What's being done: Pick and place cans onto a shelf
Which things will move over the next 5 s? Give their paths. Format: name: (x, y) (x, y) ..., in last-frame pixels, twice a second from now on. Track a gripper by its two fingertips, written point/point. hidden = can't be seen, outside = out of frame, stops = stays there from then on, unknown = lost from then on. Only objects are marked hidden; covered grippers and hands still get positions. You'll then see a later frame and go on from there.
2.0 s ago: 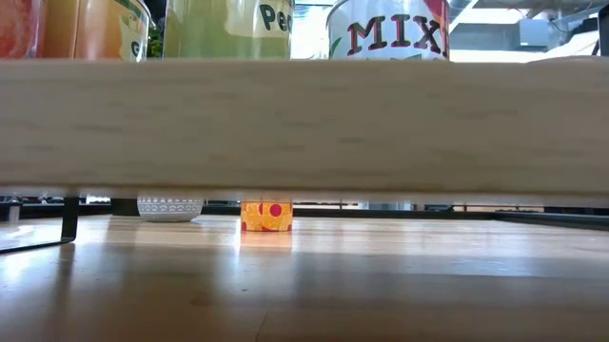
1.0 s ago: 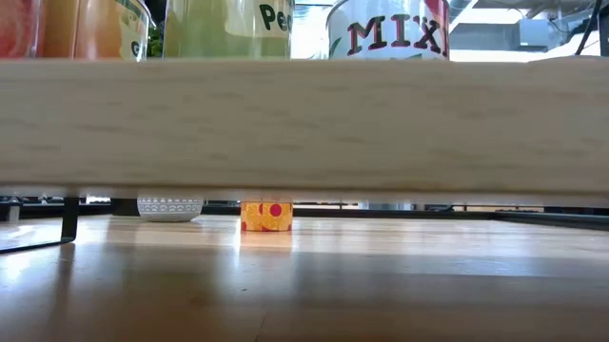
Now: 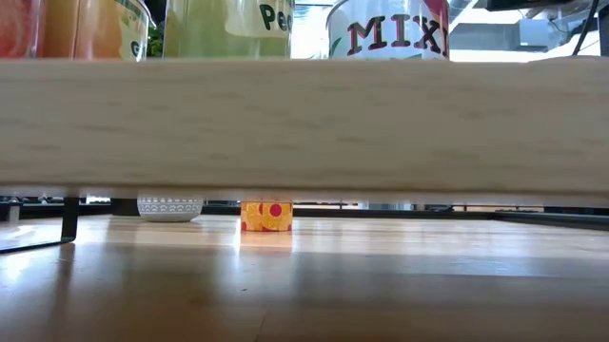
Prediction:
mixed fruit can: (388, 55) (388, 55) (389, 55) (392, 55) (394, 54) (394, 54) (362, 22) (335, 2) (320, 3) (320, 9) (342, 20)
black robot gripper: outside outside outside outside (350, 48)/(463, 49) (342, 48)/(448, 48) (299, 22)/(433, 22) (262, 10)/(423, 10) (241, 10)/(416, 10) (225, 13)/(427, 13) (238, 25)/(454, 25)

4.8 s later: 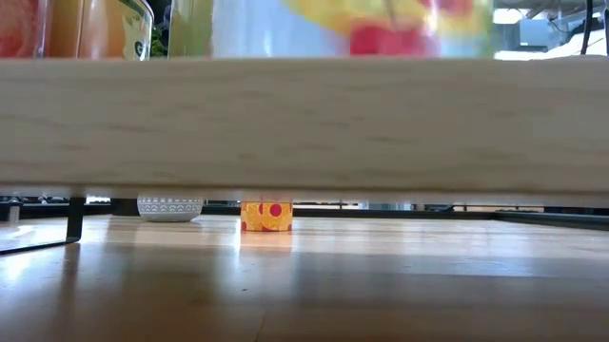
mixed fruit can: (352, 14) (327, 28) (329, 28) (217, 28) (149, 30) (131, 33) stops
black robot gripper: (247, 19)/(462, 19) (224, 33)/(442, 33) (224, 33)/(445, 33) (125, 33)/(340, 33) (64, 33)/(282, 33) (42, 33)/(284, 33) outside outside (266, 123)/(333, 123) (243, 171)/(309, 171) (238, 190)/(303, 190)

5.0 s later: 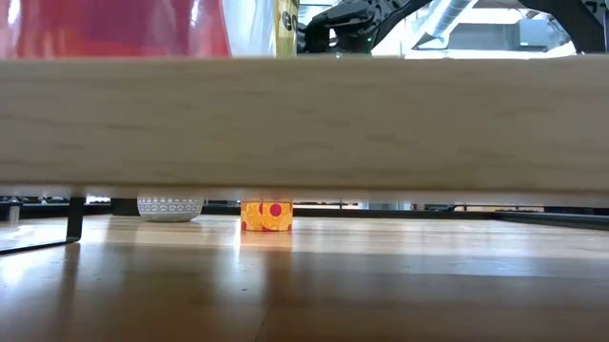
black robot gripper: (238, 190)/(303, 190) (243, 190)/(297, 190) (247, 192)/(297, 192) (243, 184)/(302, 184) (243, 167)/(309, 167) (243, 172)/(309, 172) (243, 178)/(309, 178) (240, 191)/(302, 191) (242, 195)/(293, 195) (244, 195)/(295, 195) (271, 133)/(328, 133)

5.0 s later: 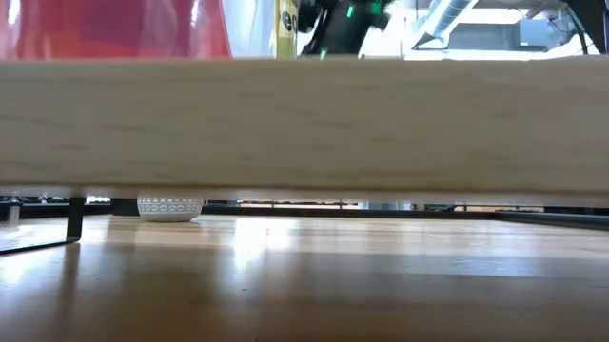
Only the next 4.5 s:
black robot gripper: (271, 133)/(328, 133) (390, 109)/(452, 109) (461, 105)/(535, 105) (471, 100)/(568, 100) (447, 88)/(572, 88) (423, 76)/(576, 76) (419, 76)/(581, 76) (412, 76)/(589, 76) outside outside

